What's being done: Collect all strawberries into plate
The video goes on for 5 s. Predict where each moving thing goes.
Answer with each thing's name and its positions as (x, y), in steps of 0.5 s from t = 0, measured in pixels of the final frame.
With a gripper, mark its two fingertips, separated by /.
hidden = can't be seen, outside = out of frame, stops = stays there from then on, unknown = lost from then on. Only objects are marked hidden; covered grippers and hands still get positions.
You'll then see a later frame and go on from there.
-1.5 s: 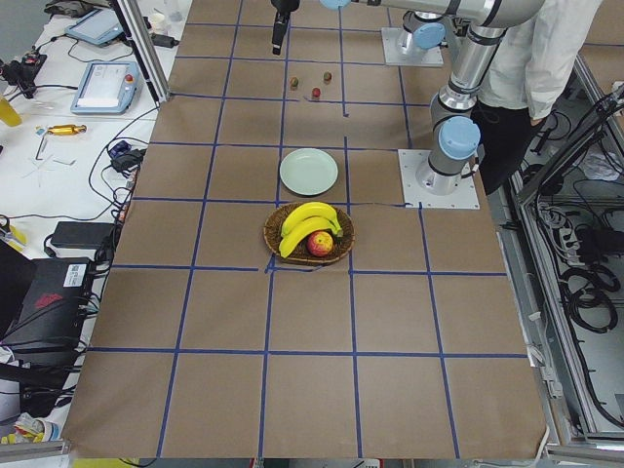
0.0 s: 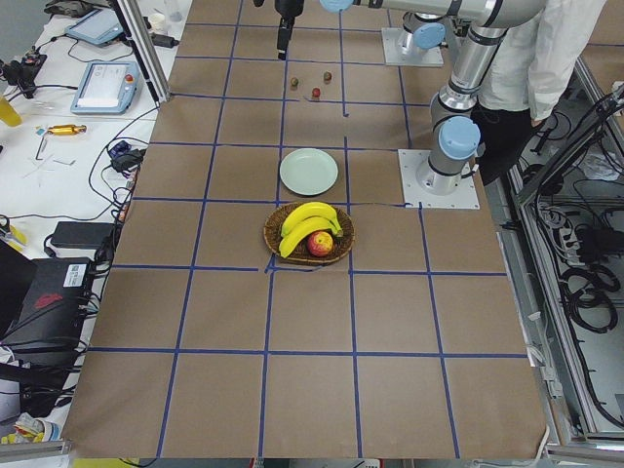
red strawberry: (328, 76) (328, 76) (328, 76) (328, 76) (323, 76) (317, 76) (311, 101) (306, 112) (304, 117) stops
robot's right gripper: outside (296, 40)/(293, 26) (327, 76)/(323, 63) (330, 83)/(327, 69) (328, 83)/(326, 77) (316, 81)/(315, 76) (309, 104)/(309, 99) (311, 119)/(312, 110) (303, 102)/(304, 88) (295, 85)/(296, 72) (296, 89)/(297, 76)

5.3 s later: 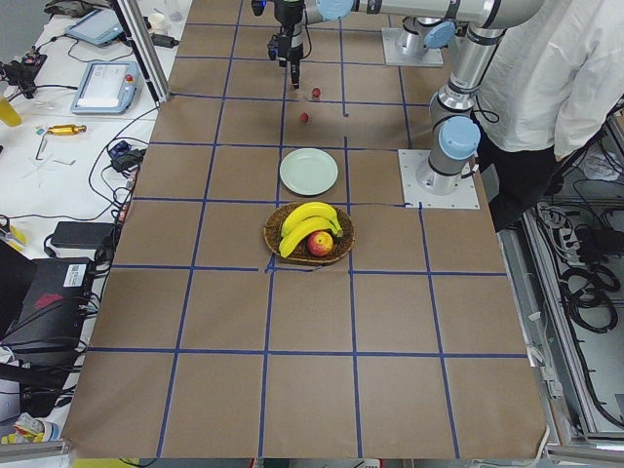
red strawberry with green top: (294, 82) (293, 88) (291, 93) (294, 98) (300, 104) (303, 107) stops
red strawberry: (316, 93) (316, 93) (316, 93) (316, 93) (316, 93) (316, 93) (316, 93) (316, 93) (316, 94) (317, 102) (318, 109)
robot's right gripper: (296, 89)/(297, 77) (296, 87)/(296, 82) (291, 94)/(292, 89) (294, 110)/(294, 104) (308, 106)/(308, 94) (323, 97)/(322, 82) (322, 100)/(321, 85) (320, 101)/(319, 90) (317, 97)/(316, 91) (313, 102)/(314, 97) (320, 116)/(321, 110)

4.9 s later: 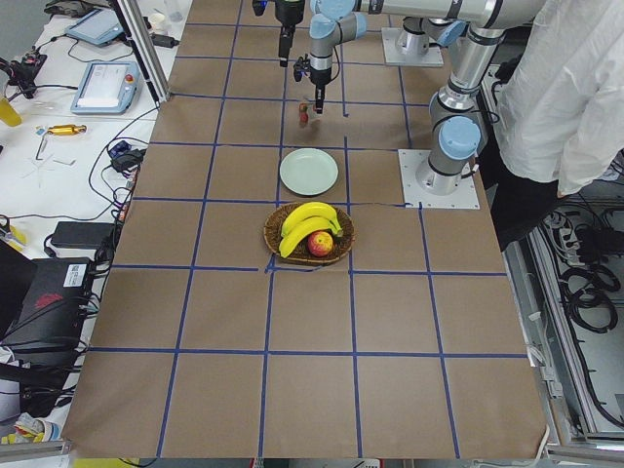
robot's left gripper: (283, 68)/(288, 49) (283, 68)/(287, 50) (283, 69)/(287, 50) (283, 69)/(287, 51) (283, 69)/(287, 51) (283, 69)/(287, 51) (291, 81)/(293, 63) (303, 105)/(303, 88) (303, 119)/(302, 104) (305, 126)/(304, 112) (306, 124)/(306, 118)
robot's right gripper: (319, 114)/(319, 108) (324, 117)/(325, 105) (310, 91)/(310, 77) (288, 46)/(287, 33) outside outside outside outside outside stops

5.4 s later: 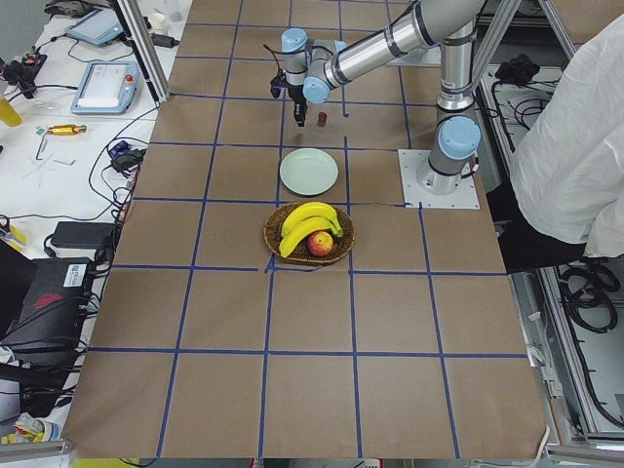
red strawberry: (301, 120) (306, 139) (311, 158) (313, 168) stops
red strawberry: (322, 117) hidden hidden hidden (322, 117) (321, 117) (320, 116) (316, 121) (307, 138) (312, 149) (318, 158)
robot's left gripper: (302, 127)/(303, 121) (306, 150)/(308, 144) (316, 163)/(319, 155) (305, 140)/(307, 123) (312, 117)/(312, 102) (323, 121)/(323, 108) (323, 123)/(323, 113) (311, 119)/(312, 114) (306, 142)/(307, 136) (309, 154)/(311, 144) (297, 129)/(296, 112)

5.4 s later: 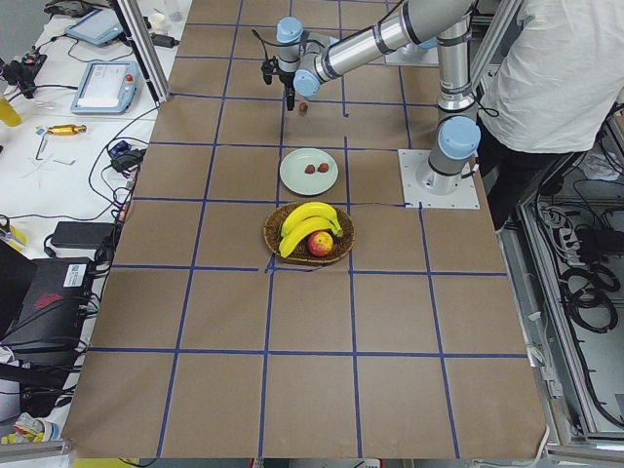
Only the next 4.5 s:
red strawberry with green top: (303, 107) (303, 107) (303, 112) (303, 125) (303, 138) (313, 151) (320, 159) stops
robot's left gripper: (290, 110)/(289, 93) (297, 114)/(296, 99) (301, 112)/(301, 107) (299, 120)/(299, 116) (298, 144)/(299, 139) (306, 155)/(307, 151) (292, 151)/(296, 135) (266, 98)/(270, 81) (274, 67)/(277, 48) (281, 68)/(284, 49)

